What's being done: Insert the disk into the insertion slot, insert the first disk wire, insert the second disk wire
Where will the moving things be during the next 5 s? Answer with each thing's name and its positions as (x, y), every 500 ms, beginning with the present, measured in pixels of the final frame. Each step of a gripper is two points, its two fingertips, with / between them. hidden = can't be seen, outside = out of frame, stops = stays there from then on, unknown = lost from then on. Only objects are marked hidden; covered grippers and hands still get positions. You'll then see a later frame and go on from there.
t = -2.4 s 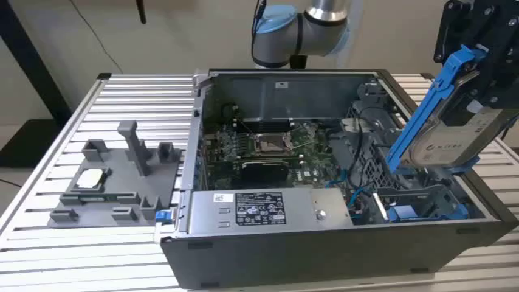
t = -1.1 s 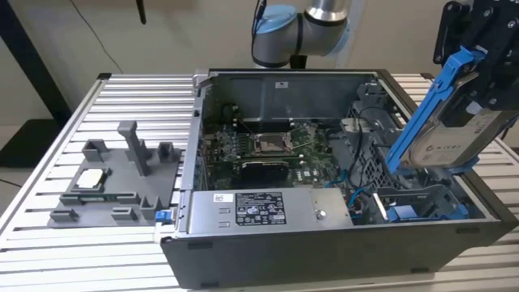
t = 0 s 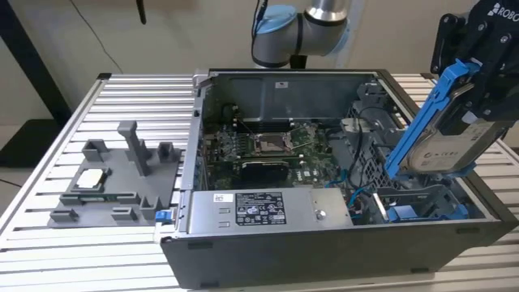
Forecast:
hard disk in blue caddy: (458, 127) (458, 136) (457, 143) (454, 150) (451, 151) (448, 152) (446, 156) (444, 161) (442, 166) (440, 170) (438, 175)
gripper: (436, 118)/(448, 132) (436, 125)/(449, 138) (437, 135)/(449, 149) (434, 140)/(446, 154) (431, 140)/(442, 154) (428, 140)/(438, 154) (428, 144)/(438, 158) (426, 150)/(435, 164) (424, 155)/(433, 169) (422, 160)/(431, 174) (419, 164)/(428, 178)

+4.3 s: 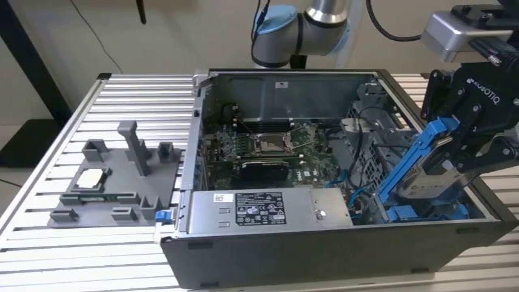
hard disk in blue caddy: (441, 168) (439, 173) (434, 179) (426, 187) (420, 193) (411, 206) (408, 212) stops
gripper: (423, 158)/(432, 172) (420, 162)/(429, 177) (417, 167)/(426, 181) (416, 164)/(428, 183) (419, 159)/(431, 178) (417, 159)/(431, 182) (415, 156)/(431, 184) (413, 151)/(428, 178) (410, 146)/(424, 172) (412, 141)/(426, 167) (408, 142)/(420, 165)

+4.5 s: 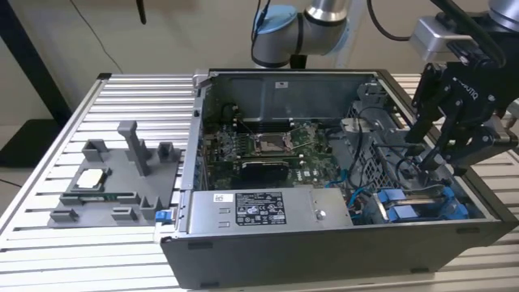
gripper: (412, 141)/(426, 167) (408, 142)/(420, 165) (405, 144)/(414, 160) (406, 139)/(414, 155) (409, 139)/(417, 156) (413, 141)/(421, 158) (410, 141)/(418, 157) (408, 140)/(414, 152) (410, 143)/(412, 150) (410, 144)/(412, 150) (412, 148)/(414, 154)

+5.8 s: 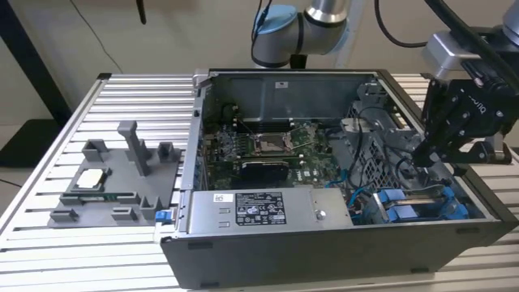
black disk cable: (400, 150) (402, 151) (404, 151) (405, 152) (406, 153) (406, 154) (407, 155) stops
gripper: (418, 157)/(421, 163) (425, 161)/(428, 166) (426, 164)/(429, 170) (426, 165)/(429, 171) (426, 170)/(429, 175) (425, 174)/(428, 179) (425, 178)/(428, 183) (426, 180)/(429, 185) stops

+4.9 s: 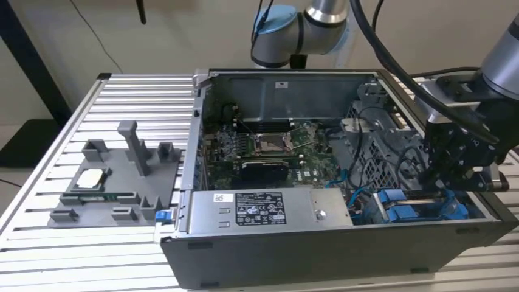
gripper: (427, 183)/(430, 189) (426, 184)/(429, 190) (425, 186)/(428, 192) (428, 179)/(434, 188) (434, 170)/(441, 179) (438, 164)/(445, 174) (439, 163)/(445, 173) (439, 162)/(446, 172) (442, 160)/(449, 170) (448, 159)/(455, 168) (457, 159)/(464, 168)

